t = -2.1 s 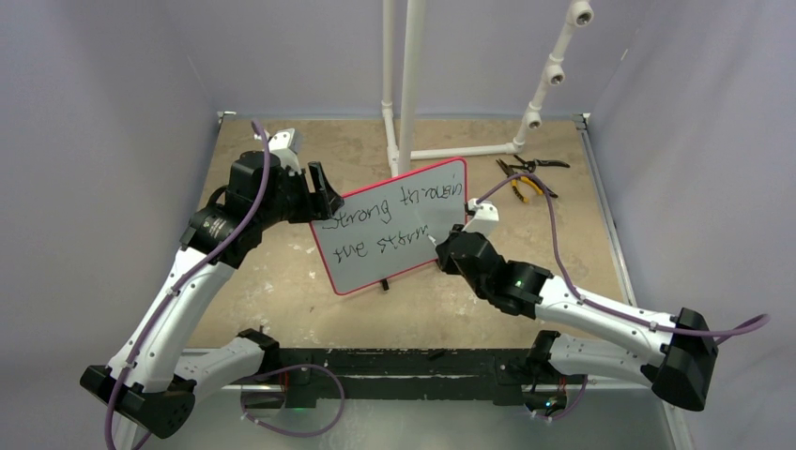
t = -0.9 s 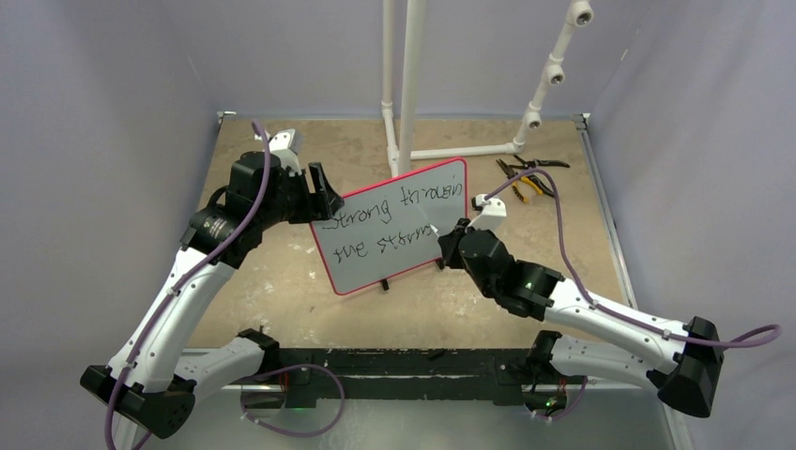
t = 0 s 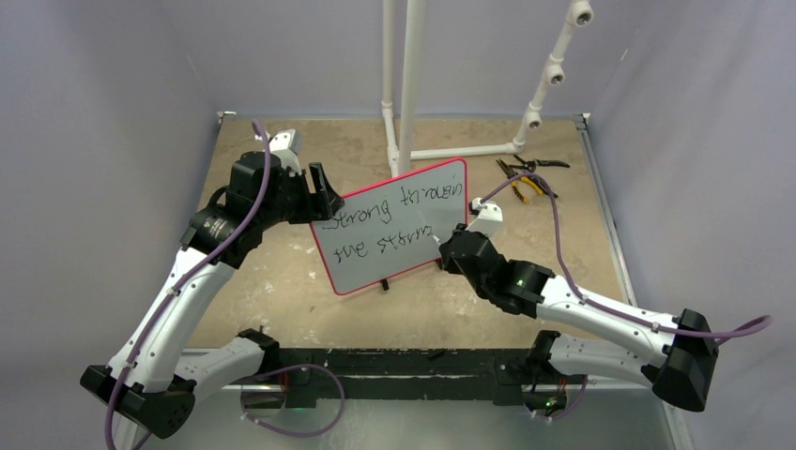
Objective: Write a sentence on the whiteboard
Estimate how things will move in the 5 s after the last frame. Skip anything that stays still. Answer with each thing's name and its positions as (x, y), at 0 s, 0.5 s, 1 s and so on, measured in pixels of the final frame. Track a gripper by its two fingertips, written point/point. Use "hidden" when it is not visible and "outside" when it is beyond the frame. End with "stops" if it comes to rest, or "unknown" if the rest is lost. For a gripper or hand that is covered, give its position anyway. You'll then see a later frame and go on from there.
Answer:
white marker pen: (446, 251) (446, 251) (454, 251) (467, 242) (482, 243) (493, 241) (493, 237) (494, 236) (489, 245) (450, 278) (430, 291)
black marker cap: (435, 356) (435, 356) (435, 356) (435, 356) (435, 356) (435, 356) hidden hidden hidden hidden (382, 321)
robot's left gripper: (316, 203)/(342, 201) (316, 203)/(343, 201) (309, 190)/(340, 191) (354, 168)/(384, 187) (411, 249)/(433, 272) (415, 317)/(430, 342) (428, 343)/(436, 364) (436, 349)/(437, 353) (426, 329)/(427, 332) (389, 316)/(391, 319) (380, 323)/(381, 326)
robot's right gripper: (443, 245)/(445, 246) (444, 245)/(446, 245) (450, 245)/(452, 245) (464, 236)/(466, 236) (479, 238)/(481, 238) (492, 234)/(494, 235) (491, 232)/(493, 233) (493, 231)/(495, 231) (482, 246)/(484, 246) (443, 282)/(445, 282) (428, 292)/(429, 291)

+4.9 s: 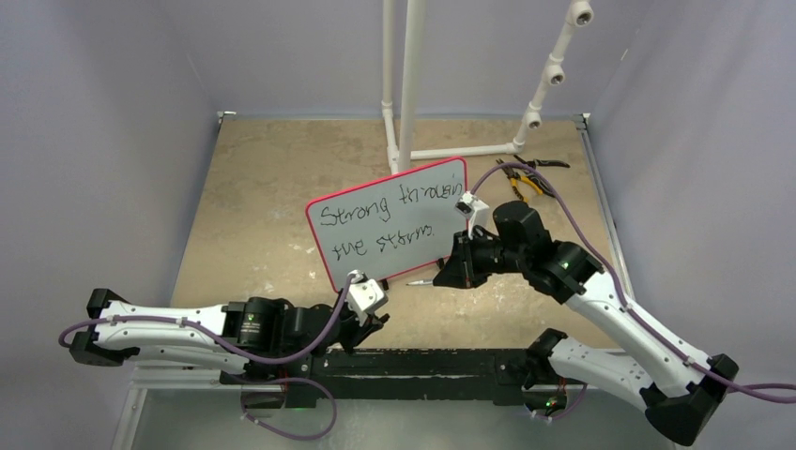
white marker pen: (433, 283) (422, 311) stops
robot's right gripper: (434, 281)/(435, 280) (427, 303)/(427, 303) (426, 312)/(427, 311) stops

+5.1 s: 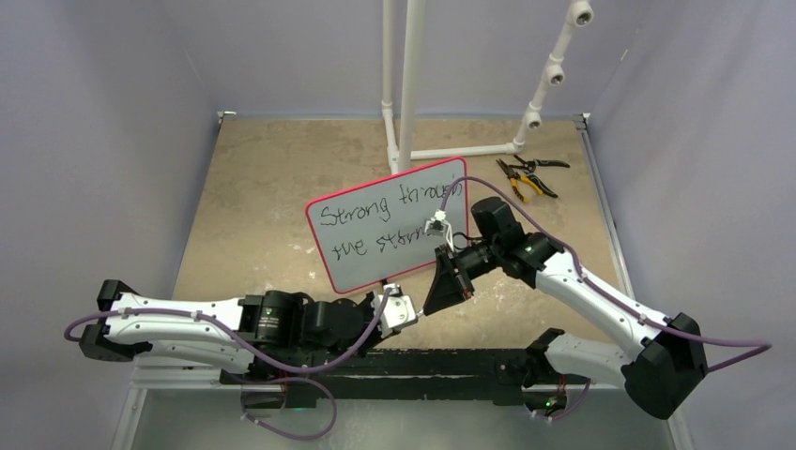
black marker cap: hidden hidden (402, 331) (402, 330) (402, 330) (402, 334) (402, 338) (395, 338) (391, 337) (389, 333) (387, 323)
robot's left gripper: (400, 324)/(401, 327) (401, 324)/(402, 327) (405, 300)/(414, 321) (401, 325)/(410, 347) (397, 336)/(404, 353) (400, 342)/(402, 347) (399, 347)/(401, 352) (391, 349)/(392, 353) (389, 345)/(391, 349) (390, 341)/(391, 345) (386, 314)/(391, 324)
robot's right gripper: (423, 311)/(422, 311) (424, 312)/(424, 312) (424, 317)/(424, 316) (424, 316)/(423, 315) (423, 315)/(423, 314) (425, 317)/(425, 317) (423, 326)/(423, 325) (413, 327)/(412, 326) (410, 325)/(410, 324) (408, 323)/(408, 322) (403, 313)/(403, 312)

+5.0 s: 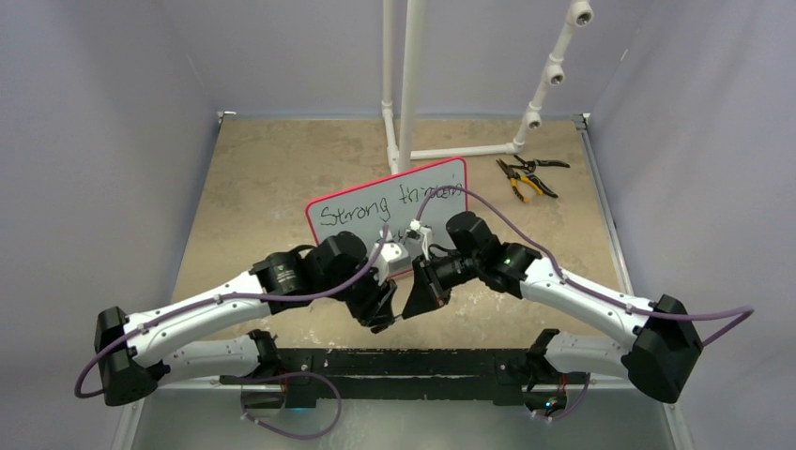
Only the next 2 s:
white marker pen: (408, 315) (430, 301) (440, 306) stops
black marker cap: (387, 322) (410, 301) (419, 298) stops
robot's left gripper: (386, 308)/(393, 320) (394, 251)/(415, 273) (366, 151)/(395, 160) (258, 145)/(296, 134) (210, 192)/(254, 175)
robot's right gripper: (403, 313)/(404, 313) (417, 296)/(427, 293) (432, 252)/(464, 250) (507, 158)/(544, 166) (537, 156)/(581, 158)

